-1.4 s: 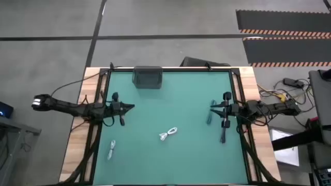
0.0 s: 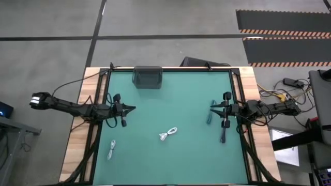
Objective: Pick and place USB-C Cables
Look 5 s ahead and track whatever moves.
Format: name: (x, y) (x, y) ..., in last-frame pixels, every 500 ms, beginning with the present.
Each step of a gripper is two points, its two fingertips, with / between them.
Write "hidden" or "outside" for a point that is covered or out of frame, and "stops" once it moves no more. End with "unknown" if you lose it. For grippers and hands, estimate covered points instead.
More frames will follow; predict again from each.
robot's left gripper: (136, 108)/(136, 108) (136, 109)/(136, 109) (136, 110)/(136, 110) (138, 103)/(138, 103) (138, 103)/(138, 103) (135, 99)/(135, 99) (133, 92)/(133, 92) (136, 95)/(136, 95) stops
robot's right gripper: (208, 111)/(208, 109) (208, 111)/(208, 109) (208, 111)/(208, 110) (209, 110)/(209, 108) (211, 103)/(211, 102) (213, 97)/(214, 96) (211, 95)/(212, 93) (212, 97)/(213, 96) (215, 100)/(216, 100) (210, 104)/(211, 104) (214, 111)/(215, 111)

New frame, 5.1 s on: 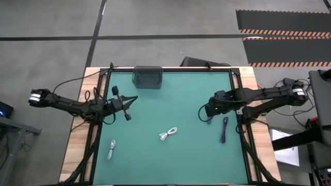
teal bundled cable: (211, 112) (211, 112) (211, 112) (211, 112) (211, 112) (211, 112) (209, 110) (204, 103) (191, 89) (175, 78) (162, 71)
robot's left gripper: (137, 96)/(137, 96) (137, 96)/(137, 96) (137, 96)/(137, 96) (137, 96)/(137, 96) (137, 96)/(137, 96) (137, 96)/(137, 96) (137, 96)/(137, 96) (134, 93)/(134, 93) (128, 89)/(128, 89) stops
robot's right gripper: (215, 112)/(217, 111) (214, 112)/(218, 111) (209, 108)/(215, 106) (209, 111)/(215, 109) (209, 112)/(213, 111) (211, 111)/(211, 111) (210, 109)/(211, 109) (202, 101)/(202, 101) (189, 86)/(189, 86) (172, 78)/(173, 78) (162, 71)/(162, 70)

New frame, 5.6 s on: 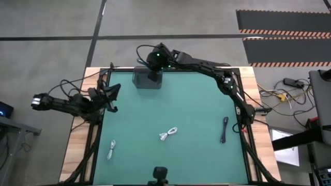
teal bundled cable: (147, 65) (142, 67) (137, 69) (135, 70) (136, 69) (139, 68) (140, 70) (142, 68) stops
robot's right gripper: (148, 66)/(148, 66) (141, 67)/(141, 67) (135, 69)/(136, 69) (132, 71)/(132, 71) (134, 68)/(134, 68) (137, 66)/(137, 66) (139, 69)/(139, 69) (141, 67)/(141, 67) stops

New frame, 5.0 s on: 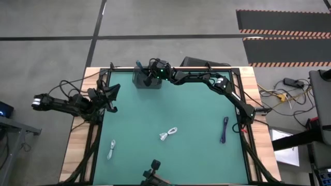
teal bundled cable: (143, 69) (143, 69) (143, 69) (143, 69) (143, 69) (143, 70) (143, 75) (146, 80) stops
robot's left gripper: (121, 86)/(121, 86) (121, 86)/(121, 86) (121, 86)/(121, 86) (121, 85)/(121, 85) (121, 85)/(121, 85) (121, 85)/(121, 85) (121, 85)/(121, 85) (121, 85)/(121, 85) (125, 86)/(125, 86) (138, 95)/(138, 95) (153, 106)/(153, 106)
robot's right gripper: (142, 69)/(142, 69) (142, 69)/(142, 69) (142, 69)/(142, 69) (142, 69)/(142, 68) (142, 69)/(142, 69) (141, 70)/(142, 68) (141, 70)/(143, 68) (150, 76)/(151, 74) (162, 94)/(162, 92) (172, 95)/(172, 93) (179, 95)/(179, 93)

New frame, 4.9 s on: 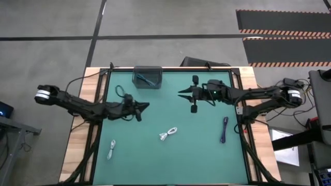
white bundled cable: (168, 134) (168, 134) (168, 134) (168, 134) (168, 134) (168, 134) (169, 134) (168, 134) (165, 132) (159, 123) (153, 107)
robot's left gripper: (149, 103)/(149, 103) (160, 115)/(160, 115) (169, 126)/(169, 126) (174, 130)/(174, 131) (171, 128)/(172, 134) (170, 130)/(171, 136) (170, 132)/(170, 136) (169, 134)/(169, 135) (165, 135)/(165, 136) (159, 124)/(159, 126) (153, 105)/(153, 106)
robot's right gripper: (178, 95)/(178, 93) (182, 94)/(182, 92) (189, 97)/(189, 95) (198, 98)/(198, 96) stops

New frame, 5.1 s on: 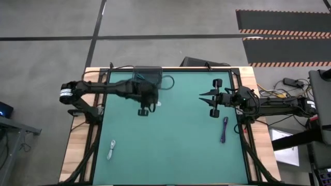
white bundled cable: (152, 103) (151, 87) (151, 78) (150, 74) (148, 73) (147, 77) (146, 79) (147, 77) stops
robot's left gripper: (152, 101)/(152, 102) (151, 83)/(151, 85) (150, 75)/(150, 76) (151, 70)/(151, 71) (149, 70)/(149, 71) (147, 76)/(147, 77) stops
robot's right gripper: (199, 97)/(199, 96) (199, 98)/(199, 96) (192, 96)/(192, 95) (183, 93)/(183, 91) (180, 93)/(180, 91) stops

